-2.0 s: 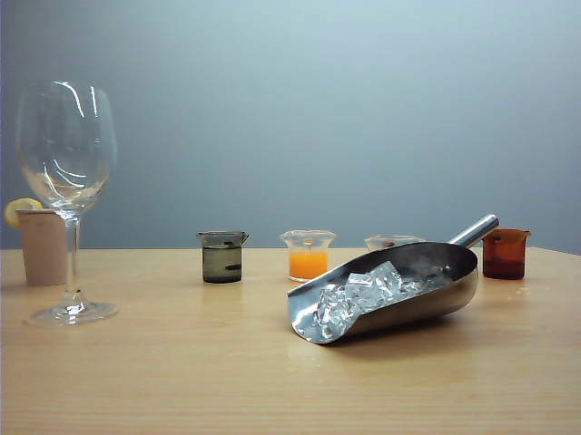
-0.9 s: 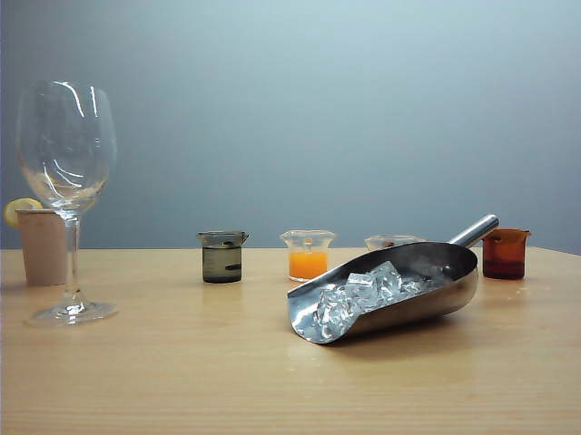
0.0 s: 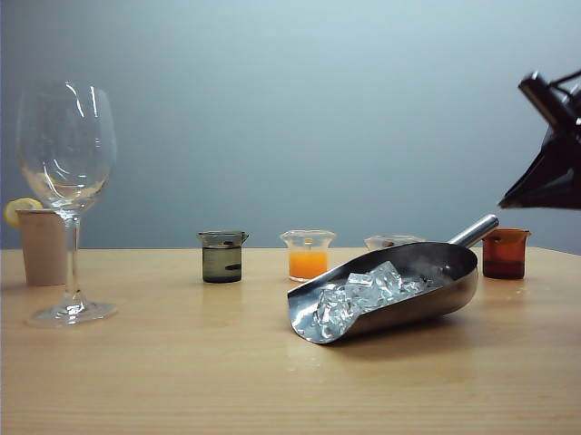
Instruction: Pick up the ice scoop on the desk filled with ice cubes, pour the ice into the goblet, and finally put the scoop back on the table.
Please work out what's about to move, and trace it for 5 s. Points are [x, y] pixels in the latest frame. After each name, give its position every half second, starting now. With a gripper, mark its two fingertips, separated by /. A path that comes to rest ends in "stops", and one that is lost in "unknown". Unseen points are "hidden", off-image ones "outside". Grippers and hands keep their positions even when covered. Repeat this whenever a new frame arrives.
metal ice scoop: [392, 287] [392, 287] [392, 287] [389, 287] [388, 287] [390, 286] [380, 251] [347, 175] [293, 75] [245, 60] [195, 73]
clear ice cubes: [370, 298] [370, 298] [370, 298] [364, 300] [357, 301] [356, 301] [346, 259] [329, 176] [285, 80] [240, 65] [190, 78]
robot's left gripper: outside outside outside [170, 7]/[170, 7] [170, 7]/[170, 7] [169, 9]/[169, 9] outside outside outside outside outside
robot's right gripper: [498, 200]/[498, 200] [467, 192]/[498, 236] [455, 219]/[483, 264] [423, 196]/[443, 241] [427, 211]/[443, 244] [437, 240]/[441, 248] [435, 242]/[438, 250] [403, 181]/[406, 189] [347, 84]/[348, 91] [299, 75]/[301, 81] [243, 93]/[244, 99]

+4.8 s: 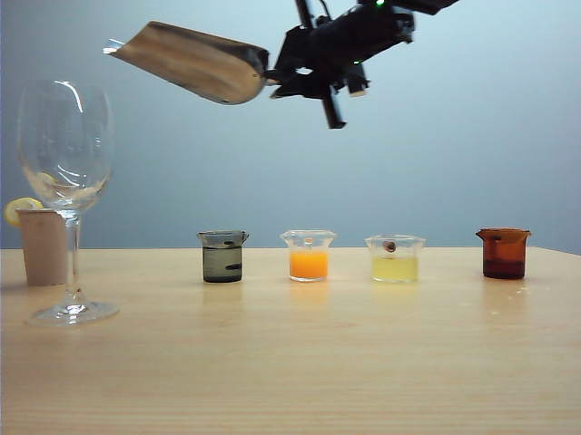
metal ice scoop: [202, 65] [186, 85] [174, 84] [171, 80] [171, 82] [172, 83] [171, 73] stops
clear ice cubes: [197, 70] [180, 89] [169, 88] [166, 84] [167, 85] [167, 87] [167, 77] [164, 74] [156, 77] [84, 117] [62, 145]
robot's right gripper: [265, 87]/[266, 94] [239, 102]/[241, 108] [233, 98]/[235, 105] [229, 88]/[231, 95] [229, 88]/[232, 94] [232, 87]/[234, 94] [234, 74]/[236, 80] [227, 75]/[229, 82] [221, 68]/[224, 75] [220, 59]/[223, 66] [222, 59]/[225, 66]

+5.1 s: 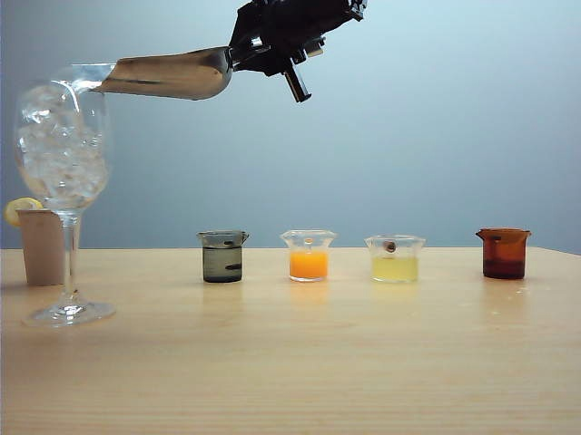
metal ice scoop: [167, 73] [173, 72] [213, 64] [337, 66] [523, 88] [566, 156] [579, 219] [579, 262] stops
robot's right gripper: [222, 60]/[225, 66] [224, 58]/[227, 65] [246, 64]/[247, 70] [378, 63]/[380, 69] [574, 66]/[577, 71] outside outside outside outside outside outside

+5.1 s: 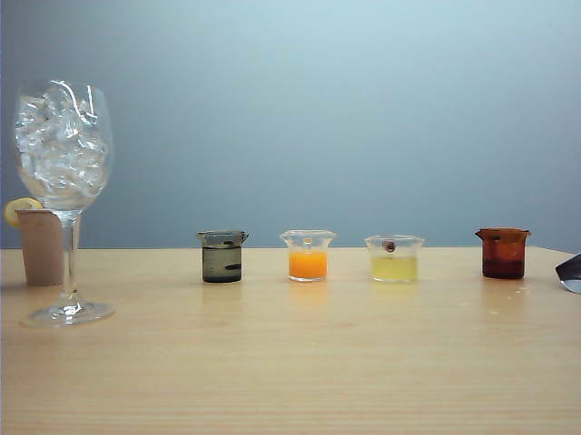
robot's right gripper: outside outside outside outside [519, 16]/[520, 17] outside outside outside outside outside outside

